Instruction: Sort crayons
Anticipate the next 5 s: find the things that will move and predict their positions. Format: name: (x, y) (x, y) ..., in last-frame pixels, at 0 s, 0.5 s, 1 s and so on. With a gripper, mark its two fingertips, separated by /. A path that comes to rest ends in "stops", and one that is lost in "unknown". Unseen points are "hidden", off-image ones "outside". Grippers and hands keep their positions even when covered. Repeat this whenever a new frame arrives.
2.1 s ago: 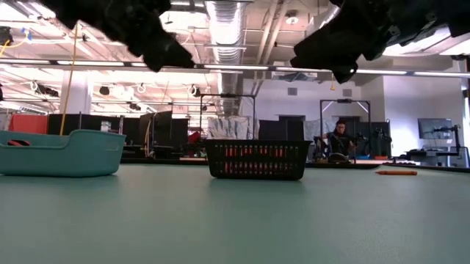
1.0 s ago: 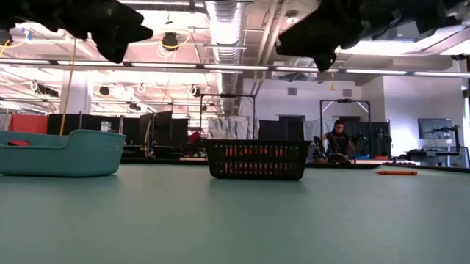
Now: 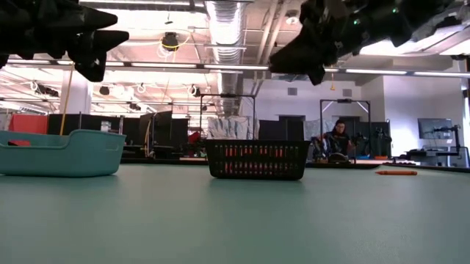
orange crayon: (397, 173) (397, 173) (397, 173) (397, 173) (396, 173) (394, 173) (386, 166) (351, 146) (297, 127) (259, 132) hidden
robot's left gripper: (125, 33)/(115, 20) (122, 39)/(114, 28) (117, 55)/(108, 46) (113, 57)/(102, 48) (116, 60)/(107, 51) (118, 62)/(110, 52) (118, 62)/(110, 53) (120, 64)/(114, 55) (121, 59)/(115, 50) (120, 58)/(112, 51) (113, 57)/(102, 49)
robot's right gripper: (269, 59)/(269, 67) (278, 97)/(281, 102) (316, 125)/(322, 127) (382, 147)/(380, 146) (395, 167)/(388, 165) (392, 180)/(386, 177) (388, 178)/(387, 178) (342, 141)/(342, 141) (283, 114)/(283, 113) (255, 126)/(255, 126) (255, 117)/(257, 118)

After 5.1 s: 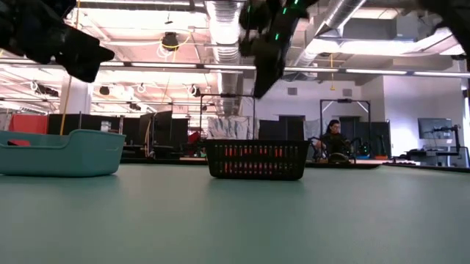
reddish-brown crayon: hidden hidden hidden hidden hidden (26, 32) (162, 73) (256, 113) (256, 140) hidden hidden
robot's left gripper: (111, 52)/(98, 43) (74, 32)/(50, 17) outside outside outside outside (234, 66)/(234, 66) (260, 111)/(260, 111) (253, 141)/(253, 142) (249, 133)/(249, 135) (221, 74)/(221, 73)
robot's right gripper: (255, 104)/(257, 105) (272, 58)/(272, 62) (299, 54)/(297, 59) (292, 64)/(290, 69) (302, 61)/(298, 67) (336, 45)/(328, 53) (396, 46)/(380, 59) (359, 80)/(347, 87) (327, 97)/(320, 100) (334, 60)/(326, 65) (326, 13)/(319, 20)

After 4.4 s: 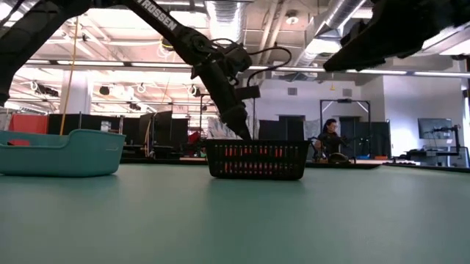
robot's left gripper: (250, 140)/(250, 142) (230, 83)/(230, 82) (182, 57)/(182, 56) (151, 66)/(151, 65) (139, 72)/(139, 72) (136, 73)/(136, 72) (134, 82)/(134, 82) (126, 112)/(125, 111) (135, 89)/(136, 89) (134, 95)/(135, 95) (130, 111)/(130, 110)
robot's right gripper: (330, 66)/(324, 70) (326, 17)/(319, 24) (350, 25)/(344, 32) (366, 48)/(362, 55) (374, 71)/(370, 76) (370, 80)/(368, 84) stops

